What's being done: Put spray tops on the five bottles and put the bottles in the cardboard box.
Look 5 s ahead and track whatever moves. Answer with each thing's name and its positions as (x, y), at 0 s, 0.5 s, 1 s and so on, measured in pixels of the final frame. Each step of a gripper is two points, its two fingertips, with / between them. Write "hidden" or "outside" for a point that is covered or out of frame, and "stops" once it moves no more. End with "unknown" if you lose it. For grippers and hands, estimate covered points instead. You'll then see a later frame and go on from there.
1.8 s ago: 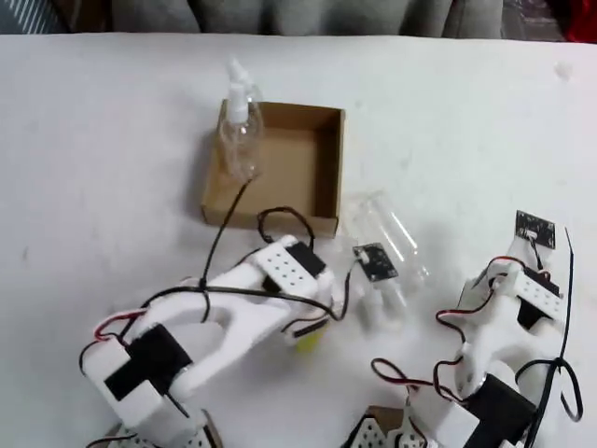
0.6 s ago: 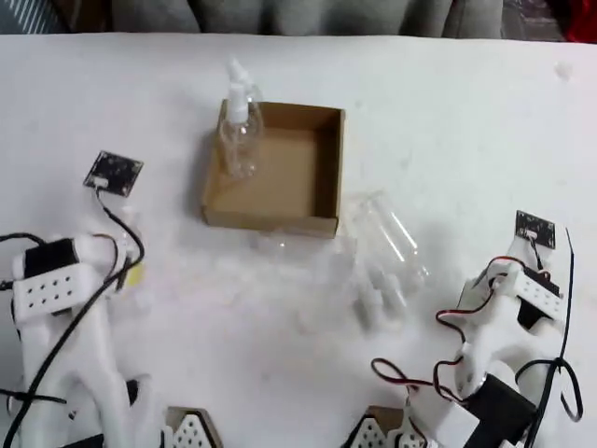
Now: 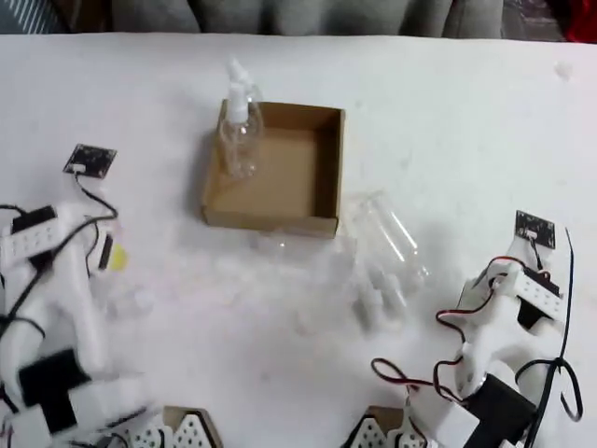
clear plastic bottle: (103, 254) (111, 255) (115, 256) (115, 256) (115, 256) (114, 255) (107, 248) (113, 251) (118, 254) (116, 252) (109, 243)
white spray top: (133, 302) (133, 302) (133, 302) (133, 302) (133, 302) (133, 302) (133, 302) (134, 307) (134, 312) stops
left gripper: (123, 267)/(85, 256) (137, 260)/(88, 247) (156, 249)/(88, 235) (155, 258)/(90, 234) (156, 262)/(98, 234) (155, 261)/(104, 233) (140, 253)/(94, 231) (151, 246)/(94, 234) (163, 239)/(94, 237) (159, 244)/(99, 235) (146, 240)/(97, 228)

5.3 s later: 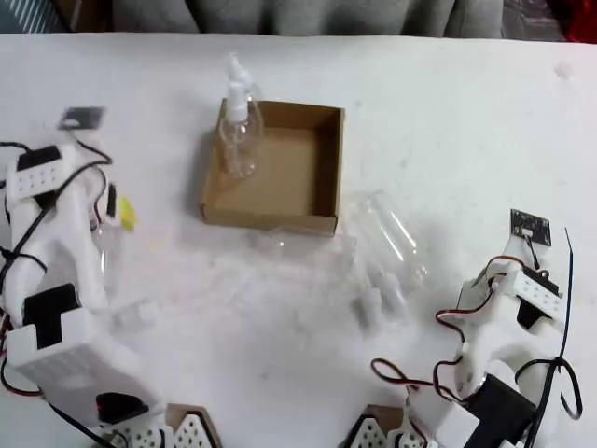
clear plastic bottle: (101, 233) (85, 222) (11, 245) hidden hidden hidden hidden hidden (26, 189) (73, 198) (143, 211)
white spray top: (136, 315) (136, 315) (136, 315) hidden hidden hidden hidden hidden (277, 241) (308, 223) (339, 193)
left gripper: (132, 227)/(89, 221) (100, 203)/(61, 213) (7, 217)/(0, 249) outside outside outside outside outside (35, 155)/(0, 177) (89, 160)/(45, 175) (169, 169)/(116, 173)
right gripper: (468, 291)/(478, 288) (451, 263)/(461, 259) (291, 289)/(298, 280) (205, 338)/(207, 319) (154, 331)/(152, 297) (144, 331)/(142, 298) (136, 321)/(134, 298) (160, 285)/(165, 268) (238, 258)/(250, 242) (307, 238)/(324, 222) (335, 210)/(355, 196)

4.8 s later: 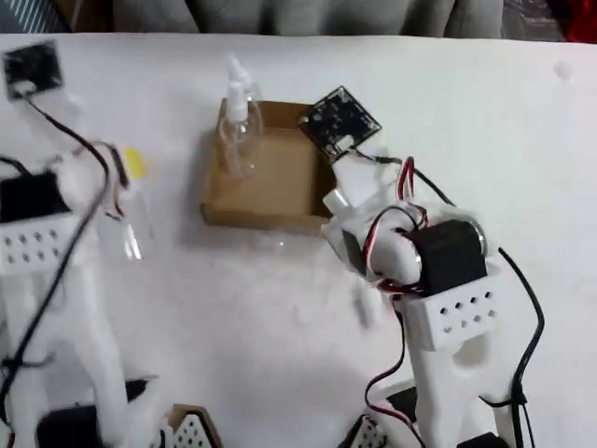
clear plastic bottle: (119, 207) (171, 217) (193, 227) (200, 226) (205, 224) stops
white spray top: (340, 205) (340, 185) (346, 190) (335, 135) (307, 79) (269, 91) (231, 103) (215, 124) (211, 151) (204, 168) (210, 172)
left gripper: (142, 164)/(90, 174) (203, 178)/(151, 174) (233, 193)/(184, 182) (243, 193)/(194, 180) (248, 189)/(201, 177) stops
right gripper: (336, 222)/(355, 207) (333, 199)/(357, 186) (329, 192)/(359, 181) (313, 126)/(345, 119) (279, 67)/(328, 66) (243, 80)/(286, 76) (207, 92)/(244, 86) (193, 114)/(225, 106) (191, 142)/(221, 133) (185, 165)/(215, 152) (195, 187)/(240, 159)

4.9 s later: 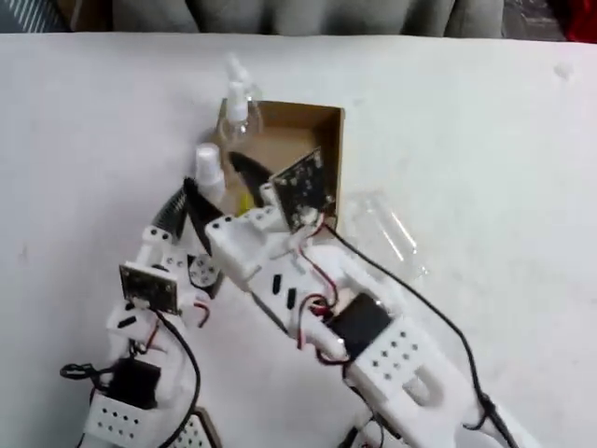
right gripper: (188, 178)/(229, 152) (224, 221)/(284, 189) (272, 231)/(284, 226) (229, 130)/(241, 127) (211, 138)/(222, 135) (193, 146)/(204, 143) (269, 174)/(280, 170) (392, 225)/(402, 220) (416, 273)/(427, 268) (421, 270)/(433, 265) (410, 265)/(422, 259)

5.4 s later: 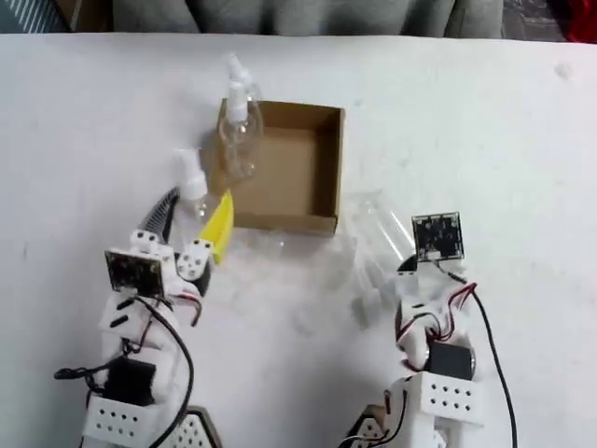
clear plastic bottle: (196, 222) (192, 216) (186, 212) (175, 211) (175, 209) (188, 203) (190, 205) (192, 210) (198, 215) (190, 208) (185, 205)
white spray top: (191, 174) (177, 170) (157, 167) (123, 165) (119, 162) (136, 145) (139, 147) (145, 152) (152, 161) (155, 155) (159, 151)
left gripper: (229, 190)/(179, 187) (221, 181)/(168, 183) (206, 173)/(152, 184) (179, 166)/(127, 187) (176, 163)/(124, 185) (187, 152)/(145, 170) (194, 156)/(145, 174) (198, 163)/(149, 180) (206, 168)/(154, 186) (205, 160)/(151, 173) (206, 157)/(149, 164)
right gripper: (403, 262)/(414, 256) (399, 262)/(410, 255) (359, 243)/(370, 237) (287, 198)/(297, 194) (221, 253)/(228, 246) (197, 290)/(202, 283) (199, 279)/(206, 273) (197, 269)/(204, 262) (203, 264)/(210, 257) (225, 255)/(234, 249) (314, 197)/(325, 192)

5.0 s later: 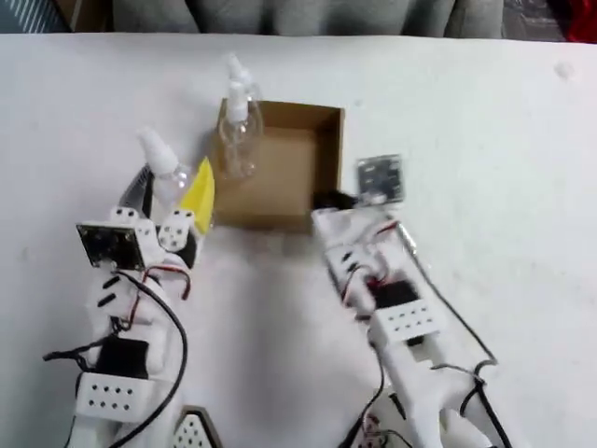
clear plastic bottle: (185, 205) (170, 171) (169, 125) (204, 128) (213, 139) (220, 150) (227, 158) (232, 165) (236, 169) (237, 168) (237, 165)
white spray top: (159, 151) (136, 121) (129, 73) (179, 65) (194, 80) (206, 94) (217, 104) (223, 113) (228, 118) (230, 118) (231, 114)
clear bottle with spray top: (240, 133) (240, 133) (240, 133) (240, 133) (240, 133) (240, 133) (240, 133) (240, 133) (240, 131) (241, 125) (241, 121)
left gripper: (206, 157)/(149, 164) (192, 123)/(124, 132) (190, 78)/(119, 90) (226, 83)/(173, 88) (237, 96)/(188, 99) (246, 113)/(199, 113) (253, 123)/(207, 122) (258, 133)/(213, 132) (262, 138)/(217, 137) (263, 139)/(218, 136) (263, 132)/(218, 131)
right gripper: (314, 197)/(325, 192) (368, 178)/(380, 179) (385, 170)/(398, 173) (393, 169)/(406, 172) stops

